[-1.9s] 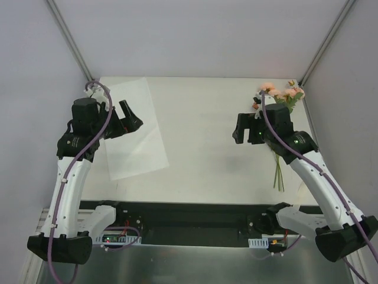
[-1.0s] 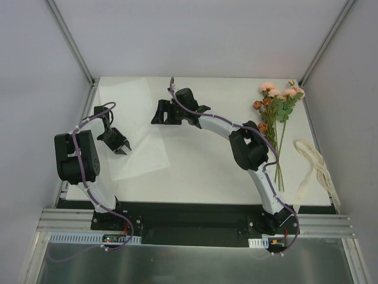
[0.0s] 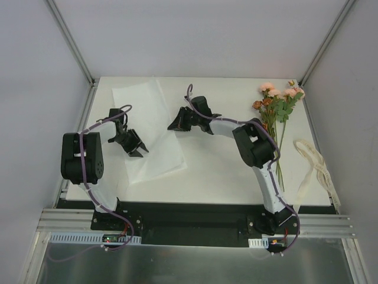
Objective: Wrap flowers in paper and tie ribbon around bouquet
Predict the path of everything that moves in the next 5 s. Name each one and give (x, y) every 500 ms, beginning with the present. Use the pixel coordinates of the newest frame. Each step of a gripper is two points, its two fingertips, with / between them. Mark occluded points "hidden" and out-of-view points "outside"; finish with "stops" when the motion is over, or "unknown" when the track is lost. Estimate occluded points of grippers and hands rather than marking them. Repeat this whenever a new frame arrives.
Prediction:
white wrapping paper: (148, 130) (187, 132) (195, 137) (198, 144) (208, 149) (209, 150) (205, 150) (191, 144) (191, 144) (189, 143) (185, 138)
robot's left gripper: (143, 155)/(148, 151) (153, 140)/(162, 134) (139, 150)/(148, 142) (126, 156)/(137, 148) (127, 149)/(140, 142) (170, 135)/(181, 131) (157, 154)/(170, 147) (152, 168)/(165, 160) (165, 148)/(176, 141) (166, 161)/(177, 154) (163, 159)/(176, 151)
robot's right gripper: (169, 128)/(169, 128) (201, 120)/(201, 120) (185, 124)/(185, 124) (150, 140)/(151, 139) (168, 143)/(184, 139) (228, 161)/(246, 162) (214, 153)/(231, 151) (199, 135)/(215, 131) (216, 147)/(234, 145) (230, 172)/(248, 176) (222, 152)/(238, 157)

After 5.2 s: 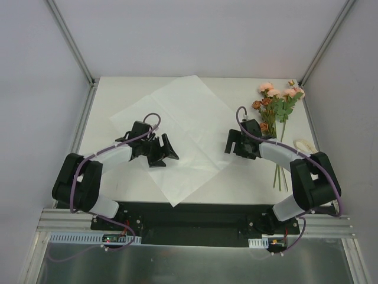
white wrapping paper: (182, 136) (180, 138) (176, 140) (177, 139) stops
peach flower stem with bud: (286, 123) (286, 123) (286, 123) (286, 123) (286, 123) (286, 123) (286, 123) (287, 120) (291, 109) (294, 69) (248, 75)
robot's left gripper: (166, 164)/(178, 157) (178, 175)/(190, 170) (176, 174)/(188, 168) (175, 171)/(187, 165) (181, 167)/(192, 160) (180, 165)/(191, 159) (183, 161)/(193, 161) (184, 162)/(195, 161) (183, 159)/(194, 159) (173, 154)/(185, 153) (159, 143)/(169, 139)
robot's right gripper: (226, 152)/(242, 156) (223, 152)/(240, 155) (224, 155)/(241, 156) (223, 157)/(240, 160) (216, 151)/(232, 156) (254, 144)/(271, 150) (287, 125)/(294, 128) (284, 135)/(284, 135) (290, 122)/(290, 122) (295, 92)/(295, 92) (247, 76)/(247, 76)

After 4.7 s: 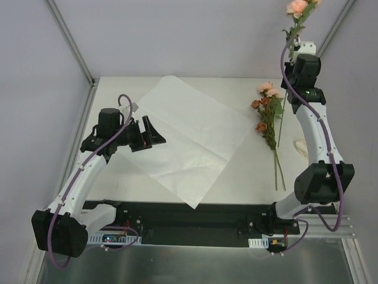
peach flower stem with bud: (291, 53) (209, 94) (182, 108) (182, 108) (175, 103) (175, 104) (174, 104) (169, 102) (167, 105) (166, 108) (163, 110)
robot's left gripper: (153, 145)/(166, 140) (168, 140)/(177, 138) (185, 137)/(191, 135) (190, 135)/(190, 135) (181, 125)/(181, 124) (182, 122)/(183, 122) (181, 125)/(181, 125) (176, 121)/(177, 121) (175, 123)/(175, 123) (174, 126)/(175, 126) (173, 127)/(177, 123)
robot's right gripper: (290, 77)/(290, 77) (205, 104)/(205, 104) (184, 124)/(184, 124) (183, 125)/(185, 125) (214, 152)/(225, 154) (222, 166)/(229, 170) (220, 162)/(221, 163) (222, 167)/(222, 167) (224, 161)/(224, 161) stops

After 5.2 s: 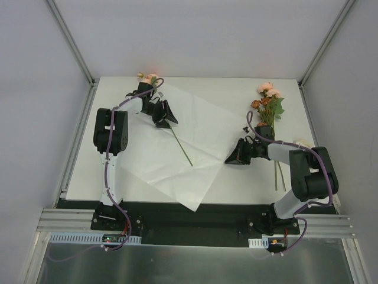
robot's left gripper: (171, 126)/(177, 122) (161, 127)/(169, 123) (163, 166)/(163, 165) (166, 169)/(166, 169) (168, 169)/(169, 169) (168, 169)/(170, 168) (162, 124)/(170, 119) (163, 124)/(169, 121) (166, 121)/(167, 121) (166, 121)/(168, 120) (161, 122)/(171, 119)
robot's right gripper: (225, 162)/(225, 162) (227, 151)/(237, 152) (189, 148)/(195, 148) (182, 157)/(185, 157) (180, 161)/(182, 161) (175, 158)/(180, 159) (181, 160)/(186, 161) (187, 161)/(191, 161) (188, 161)/(190, 161) (188, 161)/(190, 161) (198, 148)/(206, 148)

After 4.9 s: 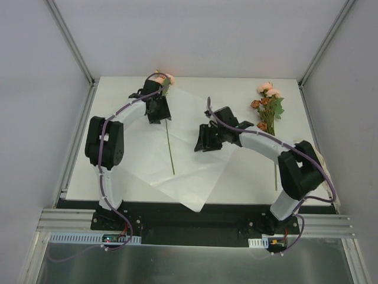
orange rose stem: (268, 133) (268, 133) (268, 133) (267, 131) (265, 130) (266, 124) (246, 109) (201, 100) (166, 111) (170, 111) (173, 115)
robot's left gripper: (161, 122)/(171, 119) (188, 157)/(198, 159) (186, 167)/(194, 170) (186, 168)/(193, 172) (186, 169)/(193, 172) (186, 169)/(193, 172) (175, 158)/(185, 159) (149, 151)/(159, 146) (149, 157)/(159, 151) stops
robot's right gripper: (196, 151)/(203, 151) (266, 155)/(275, 158) (279, 163)/(284, 165) (279, 163)/(283, 164) (275, 159)/(280, 160) (275, 155)/(275, 155) (278, 135)/(278, 135) (194, 133)/(194, 133) (174, 136)/(174, 136) (177, 140)/(177, 140) (177, 145)/(177, 145)

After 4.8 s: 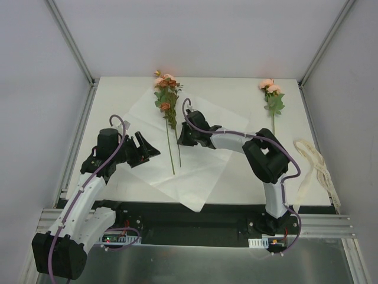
orange rose stem: (172, 114) (175, 117) (177, 119) (177, 119) (176, 119) (168, 121) (164, 121) stops
peach flower stem: (273, 118) (273, 118) (273, 118) (273, 118) (278, 119) (191, 112) (161, 105) (166, 97) (167, 95) (165, 102) (168, 106)
robot's left gripper: (149, 158)/(159, 152) (149, 157)/(159, 151) (150, 158)/(160, 152) (156, 159)/(165, 154) (150, 145)/(161, 142) (139, 142)/(151, 137) (140, 151)/(152, 144) (148, 147)/(159, 138) (152, 156)/(159, 150) (155, 158)/(162, 153) (161, 163)/(165, 160)
robot's right gripper: (178, 143)/(178, 143) (177, 146)/(178, 146) (194, 136)/(203, 136) (268, 139)/(280, 143) (275, 145)/(275, 145) (207, 113)/(207, 113) (170, 128)/(171, 128) (173, 115)/(173, 115) (179, 109)/(179, 109) (178, 124)/(178, 124) (176, 134)/(176, 134)

